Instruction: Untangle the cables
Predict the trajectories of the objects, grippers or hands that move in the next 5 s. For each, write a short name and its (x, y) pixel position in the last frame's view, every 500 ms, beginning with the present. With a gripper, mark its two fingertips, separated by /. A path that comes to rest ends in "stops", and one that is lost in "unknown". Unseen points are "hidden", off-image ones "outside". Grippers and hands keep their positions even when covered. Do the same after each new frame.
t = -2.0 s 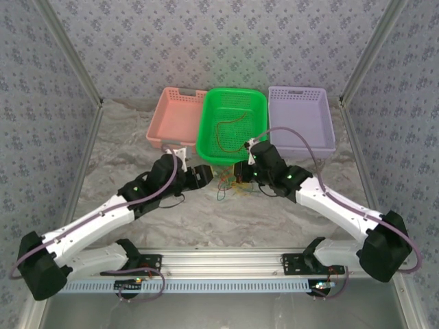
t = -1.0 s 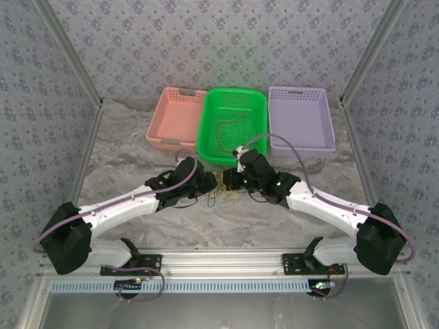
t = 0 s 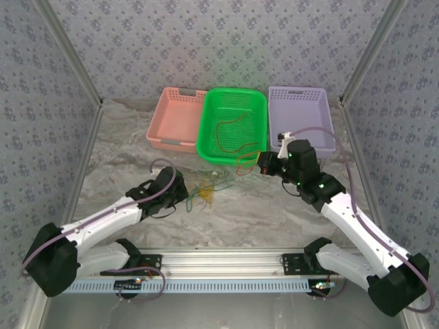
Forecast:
red cable: (246, 163) (250, 161) (230, 171) (226, 181) (223, 182) (221, 183) (218, 183) (211, 184) (204, 184) (210, 180) (215, 175)
green cable: (204, 191) (196, 192) stops
robot's left gripper: (183, 190)/(183, 190) (172, 185)/(182, 179) (212, 171)/(222, 172) (216, 175)/(218, 176) (208, 168)/(208, 168) (190, 157)/(207, 160) (195, 185)/(203, 167) (202, 164)/(202, 164) (201, 151)/(201, 151) (202, 141)/(202, 141) (213, 148)/(213, 148)
robot's right gripper: (258, 156)/(259, 156) (261, 154)/(262, 154) (240, 160)/(240, 160) (234, 170)/(234, 170) (228, 179)/(229, 179) (227, 180)/(227, 179) (223, 179)/(224, 179) (216, 183)/(216, 182) (201, 188)/(202, 187) (217, 167)/(229, 164) (217, 147)/(222, 156)

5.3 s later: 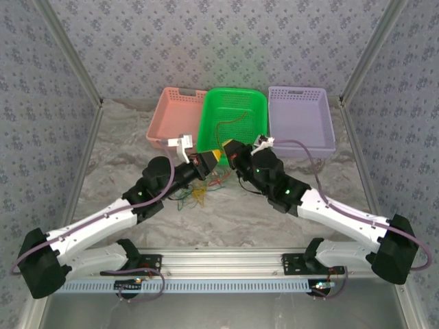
red cable: (218, 173) (229, 158) (238, 160) (248, 161) (245, 156) (235, 150) (230, 148) (225, 151) (220, 152) (216, 142) (219, 143)
robot's left gripper: (219, 152)/(219, 152) (231, 166)/(238, 168) (235, 172)/(235, 172) (246, 173)/(246, 173) (247, 180)/(247, 180) (232, 162)/(232, 162) (230, 163)/(230, 163) (219, 153)/(219, 153) (216, 150)/(216, 150) (210, 148)/(210, 148) (215, 146)/(215, 146)
robot's right gripper: (225, 143)/(225, 143) (231, 132)/(231, 133) (241, 132)/(241, 133) (244, 117)/(245, 117) (243, 113)/(257, 115) (272, 155)/(287, 160) (246, 158)/(255, 163) (255, 173)/(256, 174) (252, 184)/(252, 184) (254, 179)/(258, 184) (241, 167)/(255, 162)

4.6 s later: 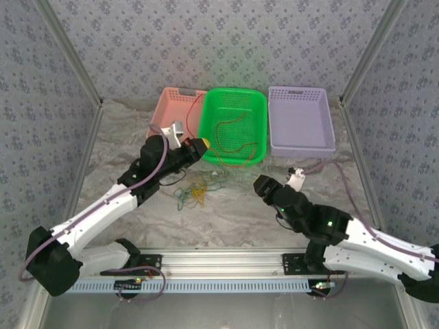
red cable: (215, 140) (219, 143) (224, 151) (225, 160) (232, 138) (231, 136) stops
yellow cable: (199, 192) (199, 192) (199, 192) (199, 192) (199, 192) (199, 192) (199, 192) (197, 192) (193, 191) (189, 188) (191, 186)
yellow cable: (198, 195) (198, 195) (198, 195) (198, 195) (198, 195) (198, 195) (198, 195) (196, 196) (192, 194) (187, 192) (187, 190)
green cable: (195, 193) (195, 193) (195, 193) (195, 193) (195, 193) (195, 193) (195, 193) (193, 193) (187, 189) (179, 184) (179, 183)
robot's left gripper: (208, 143)/(208, 143) (217, 148)/(217, 148) (221, 151)/(221, 151) (207, 152)/(221, 145) (171, 177)/(187, 169) (158, 196)/(175, 188) (164, 204)/(179, 197) (173, 198)/(181, 194) (177, 193)/(178, 192) (174, 191)/(174, 191) (174, 188)/(174, 188)
robot's right gripper: (258, 177)/(267, 183) (231, 164)/(244, 157) (216, 165)/(223, 159) (218, 162)/(218, 162) (227, 127)/(227, 126) (227, 120)/(227, 120) (223, 128)/(236, 126) (202, 189)/(215, 188) (202, 187)/(203, 187) (193, 185)/(206, 186) (202, 189)/(203, 189)

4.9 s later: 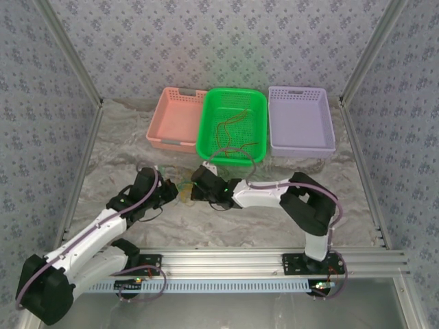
yellow cable: (185, 188) (216, 178) (237, 175) (240, 181) (241, 182) (241, 180) (241, 179) (241, 179) (243, 168) (249, 154) (256, 144)
yellow cable: (184, 192) (198, 185) (201, 185) (195, 198) (200, 206) (205, 205) (205, 205) (204, 205) (198, 198) (183, 191) (176, 189)
green cable: (178, 183) (184, 181) (185, 183) (185, 189) (193, 192) (200, 192) (200, 192) (200, 192) (192, 185) (177, 180) (171, 182)
robot's left gripper: (175, 189)/(175, 189) (169, 187)/(169, 187) (165, 187)/(165, 187) (162, 190)/(163, 190) (157, 195)/(168, 190) (187, 199)/(203, 195) (172, 191)/(187, 185) (167, 193)/(182, 187) (179, 189)/(179, 189) (155, 181)/(155, 181) (150, 185)/(150, 185)
robot's right gripper: (196, 189)/(197, 189) (240, 178)/(240, 178) (287, 171)/(288, 171) (294, 177)/(294, 177) (293, 167)/(293, 167) (290, 159)/(290, 159) (289, 160)/(290, 160) (289, 158)/(290, 158) (292, 157)/(293, 157) (308, 133)/(309, 133) (323, 116)/(323, 116)

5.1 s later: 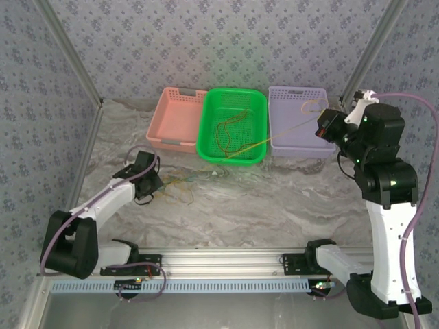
yellow cable: (257, 142) (264, 134) (265, 138) (244, 170) (221, 182) (207, 172) (194, 162) (195, 158) (207, 159) (235, 156) (262, 155)
yellow cable: (176, 189) (176, 186) (173, 186) (168, 180) (168, 171) (169, 164) (170, 157) (171, 158) (171, 163) (168, 174) (169, 185)
green cable: (171, 182) (171, 182) (168, 180) (163, 171) (162, 161) (164, 154) (165, 146) (163, 149) (158, 157) (158, 163) (161, 168)
robot's left gripper: (150, 186)/(150, 186) (154, 186)/(154, 186) (151, 184)/(151, 184) (141, 176)/(141, 176) (143, 160)/(143, 160) (147, 147)/(147, 147) (149, 146)/(149, 146) (149, 147)/(149, 147) (146, 153)/(146, 153) (141, 162)/(141, 162) (141, 172)/(141, 172)
robot's right gripper: (325, 113)/(325, 113) (331, 100)/(331, 100) (340, 91)/(341, 91) (307, 166)/(307, 166) (293, 180)/(301, 186) (246, 172)/(259, 169) (188, 180)/(200, 168) (185, 170)/(187, 169) (217, 159)/(217, 159) (250, 143)/(251, 142) (268, 128)/(269, 128)

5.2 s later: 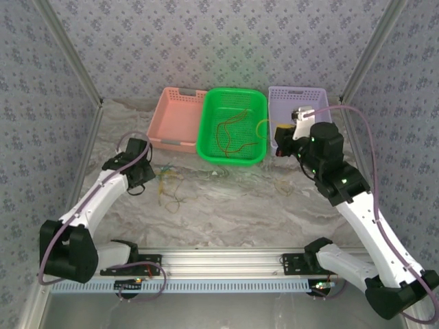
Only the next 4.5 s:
yellow cable: (272, 155) (262, 142) (289, 119) (314, 82) (320, 84) (308, 106) (305, 123) (304, 125) stops
robot's left gripper: (141, 176)/(141, 176) (138, 178)/(153, 169) (159, 176)/(174, 170) (172, 186)/(186, 183) (169, 190)/(183, 186) (169, 190)/(183, 186) (169, 194)/(183, 190) (154, 196)/(169, 188) (144, 192)/(156, 180) (141, 182)/(151, 172)
robot's right gripper: (277, 128)/(278, 127) (286, 115)/(287, 115) (304, 81)/(305, 81) (339, 35)/(339, 35) (342, 35)/(342, 35) (326, 70)/(326, 70) (310, 98)/(311, 99) (310, 93)/(320, 100) (231, 170)/(244, 171) (183, 195)/(197, 199)

